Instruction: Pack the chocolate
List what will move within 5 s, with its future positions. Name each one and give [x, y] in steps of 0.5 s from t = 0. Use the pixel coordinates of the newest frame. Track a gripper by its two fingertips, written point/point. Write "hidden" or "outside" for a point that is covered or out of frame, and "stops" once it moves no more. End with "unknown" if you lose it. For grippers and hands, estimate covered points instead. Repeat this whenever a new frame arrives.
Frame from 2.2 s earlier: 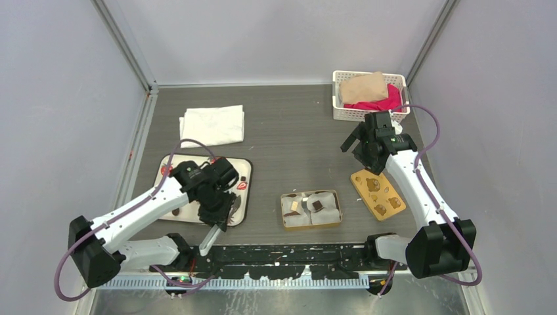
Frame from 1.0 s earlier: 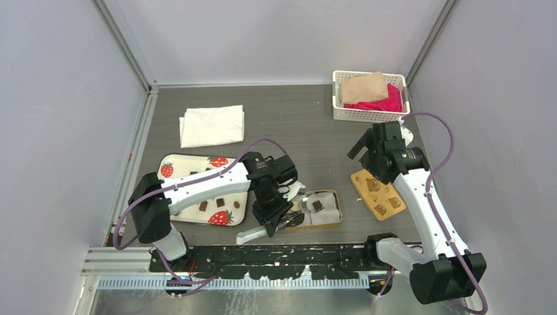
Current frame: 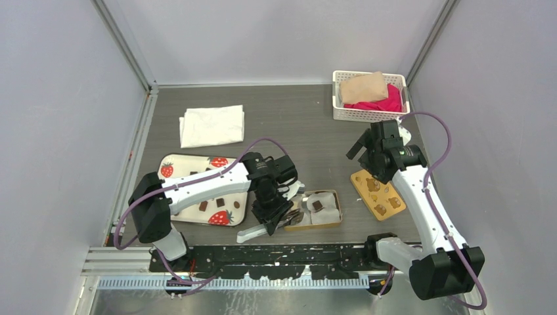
metal tongs: [270, 227] [267, 224] [250, 207] [214, 209] [203, 214] [199, 218] [200, 218] [201, 218] [212, 205] [240, 203] [278, 217]
brown rectangular chocolate: [203, 205] [203, 205] [203, 205] hidden hidden hidden hidden hidden hidden hidden [317, 213]
robot's left gripper: [266, 228]/[271, 233] [265, 226]/[271, 232] [248, 210]/[254, 213] [208, 211]/[215, 211] [195, 227]/[203, 226] [192, 228]/[204, 227] [193, 227]/[204, 228] [195, 226]/[204, 226] [204, 209]/[212, 209] [246, 203]/[254, 206] [281, 219]/[287, 224]

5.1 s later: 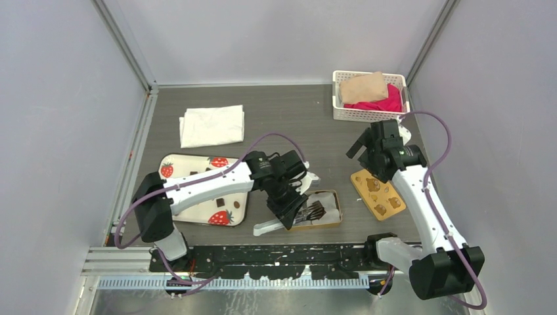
metal tongs: [289, 221] [297, 222] [299, 222] [300, 219] [291, 195] [273, 158] [277, 138] [285, 132] stops
yellow bear-print lid: [378, 192] [378, 192] [378, 192] [378, 192] [378, 192] [378, 192] [378, 192] [378, 192] [378, 192] [375, 189] [365, 177]
robot's left gripper: [285, 221]/[289, 226] [292, 225]/[297, 230] [294, 223]/[299, 228] [297, 222]/[300, 226] [292, 204]/[295, 207] [268, 156]/[273, 158] [275, 138]/[279, 139] [277, 126]/[294, 130] [291, 131]/[309, 136] [331, 168]/[347, 174] [317, 167]/[332, 171]
robot's right gripper: [351, 156]/[373, 173] [354, 160]/[376, 176] [354, 160]/[376, 176] [354, 160]/[377, 176] [354, 159]/[377, 176] [354, 159]/[376, 175] [358, 158]/[380, 175] [383, 172]/[402, 192] [391, 183]/[406, 206] [387, 195]/[395, 219] [357, 177]/[370, 197]

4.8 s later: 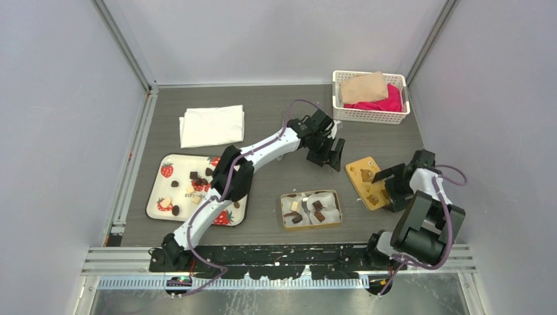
yellow bear-print lid: [370, 183] [358, 169] [357, 169] [350, 168] [343, 166] [339, 164] [336, 163] [338, 160] stops
robot's left gripper: [324, 166]/[340, 170] [314, 165]/[329, 167] [316, 164]/[332, 164] [320, 166]/[336, 164] [321, 166]/[337, 164] [323, 167]/[338, 164] [320, 163]/[334, 160] [319, 163]/[333, 160] [323, 166]/[336, 163] [321, 167]/[334, 163] [307, 151]/[321, 147]
robot's right gripper: [373, 183]/[384, 206] [354, 167]/[370, 186] [370, 159]/[383, 178] [353, 158]/[364, 179] [351, 162]/[364, 182] [342, 156]/[355, 174] [339, 153]/[348, 173] [339, 147]/[347, 167] [334, 147]/[339, 164] [338, 165]/[339, 167] [339, 164]/[340, 166]

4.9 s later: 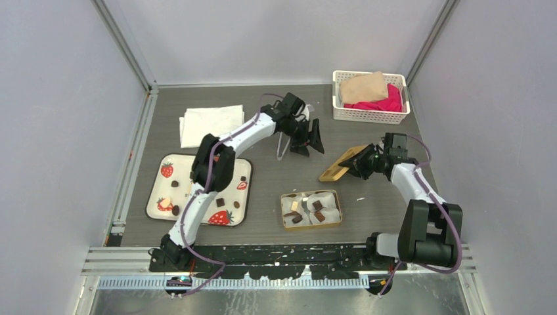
yellow bear-print lid: [344, 164] [316, 147] [294, 165] [281, 169] [278, 162] [278, 158] [278, 152] [276, 147] [274, 145] stops
robot's left gripper: [309, 155]/[323, 151] [285, 128]/[297, 130] [264, 128]/[271, 132] [268, 134]/[272, 133] [273, 141]/[273, 139] [273, 138]/[272, 138] [271, 129]/[271, 129] [273, 122]/[272, 122] stops
robot's right gripper: [339, 165]/[341, 167] [315, 153]/[317, 154] [287, 173]/[289, 174] [288, 176]/[289, 177] [285, 168]/[285, 168] [288, 159]/[292, 163] [312, 133]/[322, 146] [303, 155]/[316, 160] [302, 148]/[317, 150] [295, 153]/[309, 153] [279, 166]/[292, 164]

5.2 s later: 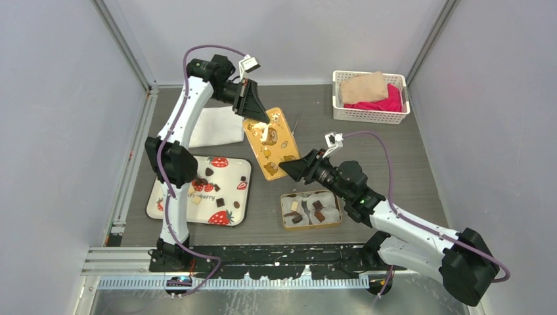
yellow bear-print lid: [272, 144] [274, 145] [283, 146] [310, 146] [299, 166] [290, 182] [286, 188] [284, 189] [287, 186] [291, 179] [296, 178]
robot's left gripper: [270, 120]/[270, 120] [271, 119]/[270, 119] [270, 119]/[264, 117] [258, 85]/[271, 82] [236, 101]/[257, 94] [251, 151]/[265, 146] [260, 170]/[265, 164] [267, 181]/[267, 180] [271, 178]/[271, 177] [276, 171]/[277, 170] [273, 177]/[279, 169]
robot's right gripper: [280, 163]/[287, 162] [282, 163]/[284, 162] [290, 165]/[292, 164] [318, 164]/[322, 163] [306, 172]/[309, 171] [303, 183]/[305, 184] [302, 189]/[303, 189] [301, 188]/[302, 188] [297, 187]/[305, 191] [303, 172]/[309, 177] [310, 171]/[311, 172]

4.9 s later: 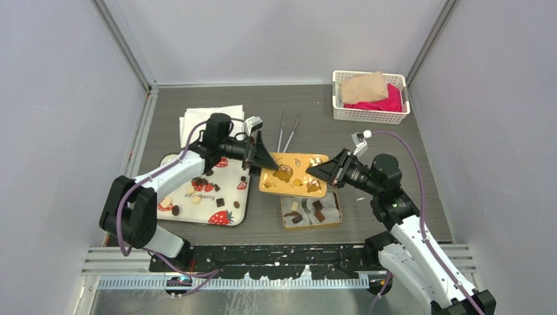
dark oval chocolate: [297, 219] [297, 219] hidden hidden hidden hidden [319, 212] stops
brown rectangular chocolate: [319, 217] [319, 217] [319, 217] [321, 217] [324, 216] [339, 215] stops
yellow bear-print lid: [294, 175] [301, 187] [306, 197] [306, 201] [308, 199] [314, 198] [322, 175] [348, 157] [372, 156] [380, 156] [378, 157]
gold tin with paper cups: [311, 210] [311, 210] [311, 210] [312, 210] [315, 208] [331, 207] stops
robot's left gripper: [274, 175]/[278, 168] [265, 181]/[275, 174] [264, 196]/[275, 191] [268, 210]/[280, 205] [273, 215]/[284, 211] [281, 206]/[289, 203] [280, 205]/[290, 202] [294, 200]/[306, 202] [290, 196]/[300, 200] [287, 189]/[303, 195] [295, 193]/[308, 199]
robot's right gripper: [307, 169]/[308, 170] [307, 179]/[309, 180] [313, 187]/[315, 189] [312, 193]/[314, 195] [314, 191]/[316, 192] [321, 191]/[324, 192] [324, 180]/[326, 181] [366, 148]/[370, 150] [386, 150]/[390, 152] stops

